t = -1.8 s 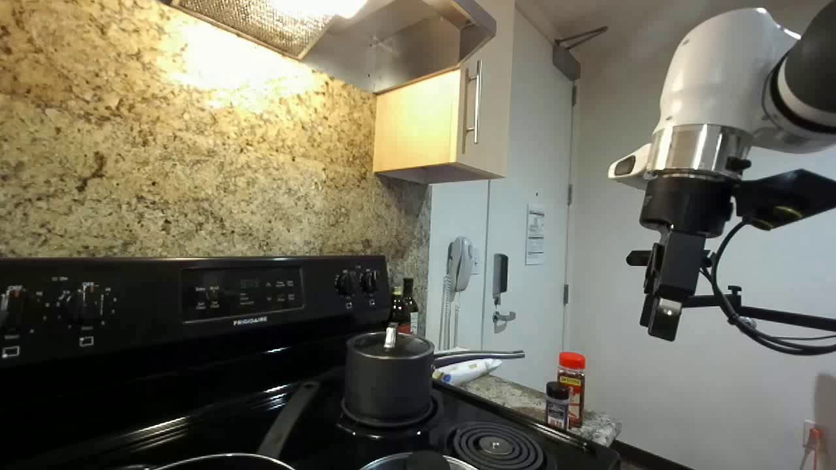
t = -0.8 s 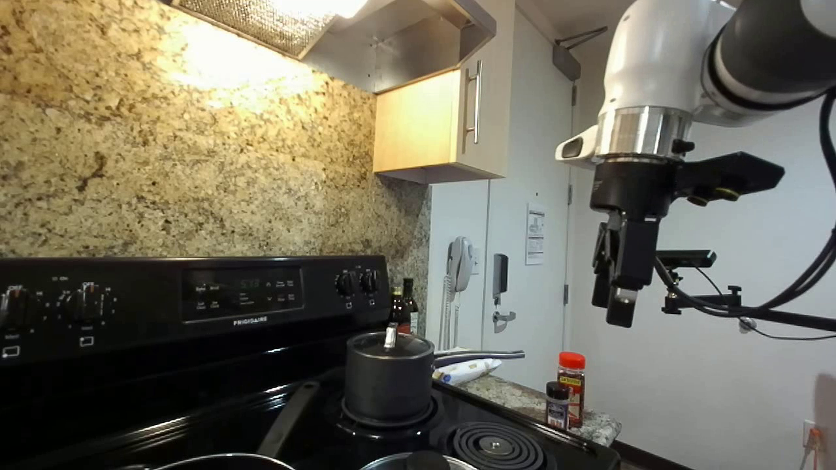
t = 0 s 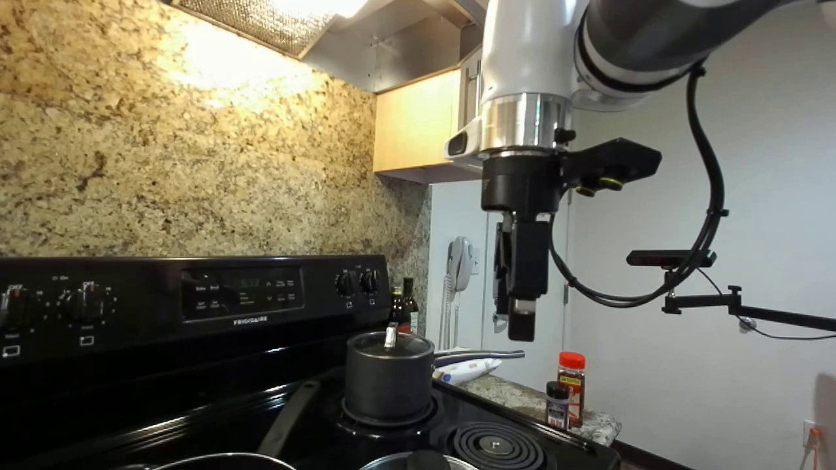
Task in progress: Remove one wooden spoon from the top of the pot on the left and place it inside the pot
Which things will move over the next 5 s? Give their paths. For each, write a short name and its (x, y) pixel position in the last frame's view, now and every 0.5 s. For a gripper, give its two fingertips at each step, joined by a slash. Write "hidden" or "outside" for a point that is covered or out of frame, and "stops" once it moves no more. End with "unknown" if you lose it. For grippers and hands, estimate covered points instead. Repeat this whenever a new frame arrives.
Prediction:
gripper: (507, 315)/(519, 339) (451, 370)/(462, 416) (434, 381)/(445, 431) (411, 393)/(416, 447) (338, 415)/outside (282, 440)/outside (240, 469)/outside outside outside outside (211, 418)/(203, 430)

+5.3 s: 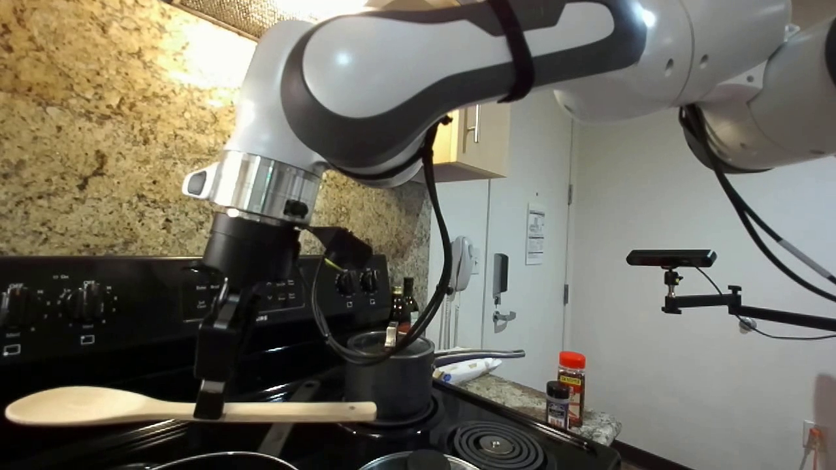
wooden spoon: (175, 410) (244, 400) (312, 389) (363, 426) (413, 438) (397, 443) (388, 445) (390, 452) (390, 460) stops
gripper: (216, 403)/(209, 414) (261, 382)/(256, 393) (332, 368)/(330, 378) (365, 418)/(367, 430) outside outside outside outside outside (205, 450)/outside (173, 374)/(107, 421)

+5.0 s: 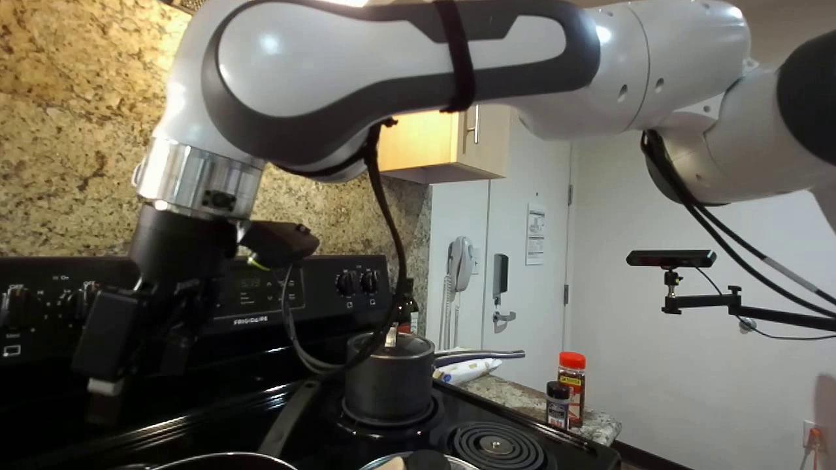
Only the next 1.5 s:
gripper: (173, 374)/(107, 421) (249, 318)/(201, 344) (309, 300)/(268, 319) (356, 293)/(321, 305)

